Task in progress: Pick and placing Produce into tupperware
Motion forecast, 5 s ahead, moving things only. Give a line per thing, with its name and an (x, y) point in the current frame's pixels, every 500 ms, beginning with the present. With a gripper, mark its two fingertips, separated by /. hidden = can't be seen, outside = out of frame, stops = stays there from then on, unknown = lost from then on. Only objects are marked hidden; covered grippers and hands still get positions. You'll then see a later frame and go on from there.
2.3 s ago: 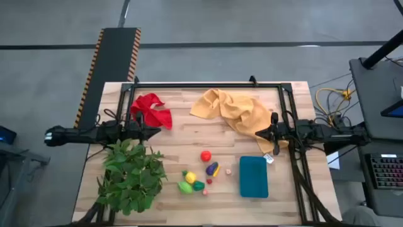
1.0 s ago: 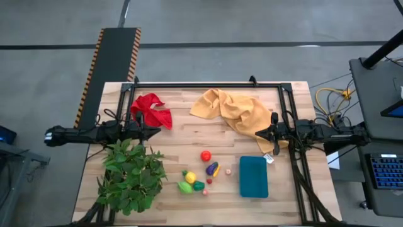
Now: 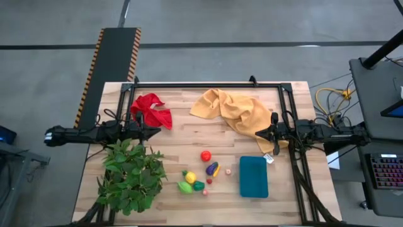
robot's left gripper: (160, 130)/(160, 130) (160, 130)/(160, 130) (160, 130)/(160, 130) (160, 130)/(160, 130) (160, 130)/(160, 130) (160, 130)/(160, 130) (160, 130)/(160, 130) (160, 130)/(160, 130) (159, 128)/(159, 128) (152, 120)/(152, 121) (156, 113)/(157, 122)
robot's right gripper: (255, 133)/(255, 133) (255, 133)/(255, 133) (255, 133)/(255, 133) (255, 133)/(255, 133) (255, 133)/(255, 133) (255, 133)/(255, 133) (255, 133)/(255, 133) (255, 133)/(255, 133) (256, 131)/(256, 131) (262, 129)/(262, 126) (255, 132)/(254, 122)

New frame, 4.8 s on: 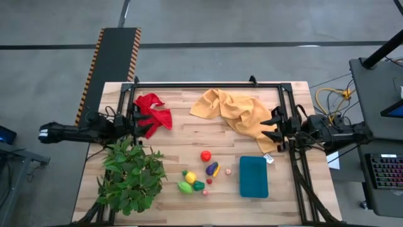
robot's left gripper: (155, 117)/(156, 124) (160, 113)/(161, 122) (162, 113)/(163, 123) (162, 113)/(163, 122) (165, 114)/(166, 124) stops
robot's right gripper: (261, 131)/(260, 123) (242, 134)/(241, 124) (235, 137)/(234, 128) (233, 145)/(232, 136) (233, 161)/(232, 152) (229, 169)/(229, 161) (228, 174)/(228, 165) (227, 176)/(227, 168) (228, 177)/(227, 168) (228, 174)/(227, 166) (228, 173)/(228, 168)

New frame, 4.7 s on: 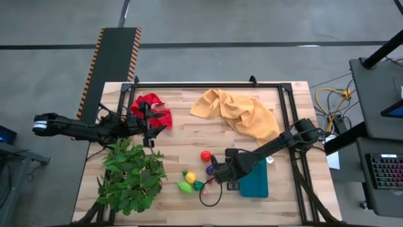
robot's right gripper: (228, 174)/(228, 167) (228, 172)/(228, 169) (228, 171)/(228, 169) (233, 163)/(234, 160) (245, 159)/(245, 157) (247, 164)/(247, 162) (245, 166)/(245, 163) (244, 167)/(245, 162) (240, 163)/(241, 157) (219, 171)/(219, 164) (212, 163)/(212, 150)

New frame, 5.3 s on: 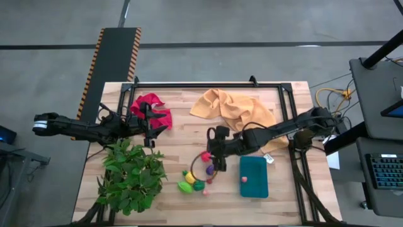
red toy tomato: (205, 156) (205, 156) (205, 156) (205, 156) (205, 156) (205, 156) hidden hidden hidden hidden (247, 169)
robot's right gripper: (208, 156)/(210, 143) (206, 159)/(207, 146) (203, 161)/(204, 148) (204, 161)/(204, 149) (204, 159)/(204, 150) (204, 159)/(205, 149) (209, 154)/(210, 144) (229, 157)/(231, 147) (242, 163)/(245, 153) (245, 169)/(248, 160) (243, 171)/(246, 161)

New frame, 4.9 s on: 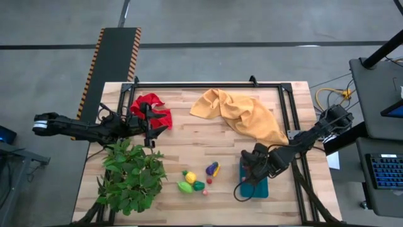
robot's right gripper: (244, 170)/(247, 160) (243, 171)/(247, 160) (237, 174)/(239, 163) (222, 177)/(222, 164) (216, 172)/(217, 160) (203, 189)/(202, 176) (199, 193)/(198, 177) stops

